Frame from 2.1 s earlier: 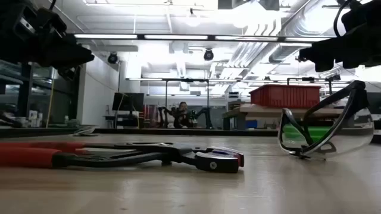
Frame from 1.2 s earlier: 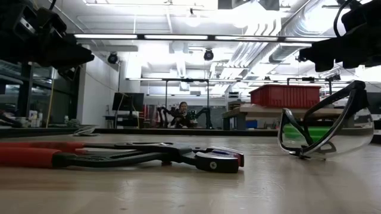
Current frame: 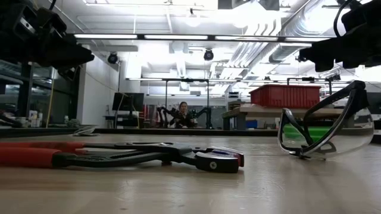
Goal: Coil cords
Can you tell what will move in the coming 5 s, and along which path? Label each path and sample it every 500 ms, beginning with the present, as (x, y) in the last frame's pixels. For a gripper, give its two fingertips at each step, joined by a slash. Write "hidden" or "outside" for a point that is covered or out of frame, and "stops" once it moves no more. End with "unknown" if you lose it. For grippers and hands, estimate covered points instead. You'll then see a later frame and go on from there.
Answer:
left gripper: (94, 58)/(92, 53) (94, 58)/(92, 53) (94, 58)/(92, 54) (101, 54)/(98, 50) (128, 33)/(127, 30) (153, 52)/(153, 50) (147, 60)/(149, 58) (134, 62)/(137, 62) (113, 80)/(119, 81) (87, 109)/(98, 111) (88, 120)/(99, 122)
right gripper: (299, 56)/(300, 51) (299, 56)/(300, 51) (299, 56)/(300, 51) (299, 56)/(300, 51) (299, 56)/(300, 51) (299, 56)/(300, 51) (290, 36)/(291, 32) (278, 11)/(280, 9) (260, 3)/(262, 2) (239, 7)/(240, 6) (235, 9)/(236, 7)

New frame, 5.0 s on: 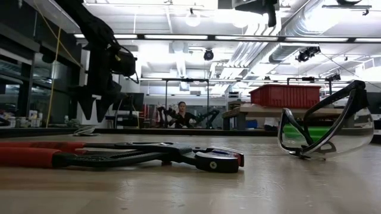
black spool: (85, 131) (85, 131) (89, 128) (134, 77) (173, 34) (184, 24) (195, 14) (199, 8) (203, 2) hidden hidden
white cord: (85, 131) (85, 131) (87, 128) (133, 77) (171, 35) (180, 29) (189, 23) (189, 17) (189, 11) hidden hidden
left gripper: (88, 120)/(99, 122) (86, 130)/(97, 131) (94, 123)/(98, 124) (132, 73)/(135, 71) (166, 30)/(168, 27) (178, 19)/(179, 16) (190, 8)/(190, 4) (176, 16)/(178, 11) (162, 24)/(166, 18) (158, 28)/(161, 21) (159, 30)/(162, 21)
right gripper: (235, 9)/(236, 7) (235, 9)/(236, 7) (235, 8)/(236, 7) (224, 6)/(225, 4) (214, 5)/(215, 1) (208, 7)/(209, 2) (202, 9)/(202, 3) outside outside outside outside

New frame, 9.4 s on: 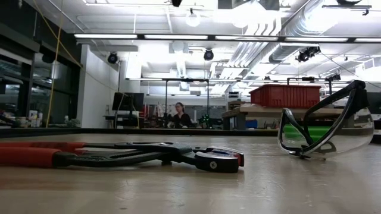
black spool: hidden hidden hidden (211, 0) hidden hidden hidden hidden (180, 45) (161, 108) (213, 125)
white cord: hidden hidden hidden (193, 10) (176, 4) (181, 10) (189, 17) (192, 21) (179, 26) (161, 55) (193, 97)
right gripper: outside outside outside outside outside outside outside outside (249, 20)/(252, 18) (239, 23)/(243, 21) (243, 46)/(246, 47)

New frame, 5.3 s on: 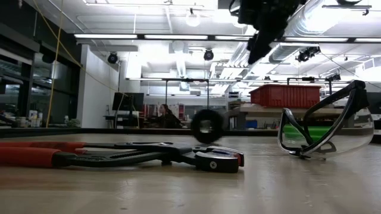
black spool: (207, 126) (197, 126) (188, 126) (180, 126) (181, 126) (181, 126) (181, 126) (184, 126) (206, 126) (212, 125) (188, 130)
white cord: (182, 92) (172, 88) (161, 84) (152, 81) (153, 81) (152, 81) (151, 81) (157, 81) (178, 74) (176, 83) (166, 115)
right gripper: (248, 63)/(251, 64) (228, 74)/(231, 77) (207, 86)/(212, 90) (190, 95)/(197, 101) (189, 94)/(197, 102) (186, 95)/(193, 102) (179, 99)/(185, 104) (182, 100)/(186, 102) (195, 49)/(198, 49) (204, 4)/(205, 2) outside

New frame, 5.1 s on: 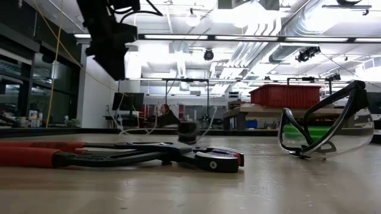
black spool: (188, 133) (218, 127) (255, 127) (248, 127) (253, 127) (270, 127) (274, 128) (269, 128) (267, 128) stops
white cord: (166, 118) (205, 116) (227, 113) (230, 115) (241, 113) (255, 111) (241, 124) (213, 137) (203, 136) (192, 135) (186, 134)
left gripper: (117, 81)/(124, 80) (117, 81)/(125, 79) (129, 74)/(137, 71) (146, 54)/(153, 48) (167, 51)/(173, 43) (181, 65)/(185, 57) (167, 65)/(172, 58) (167, 67)/(172, 61) (200, 81)/(204, 75) (232, 95)/(237, 89) (252, 103)/(256, 97)

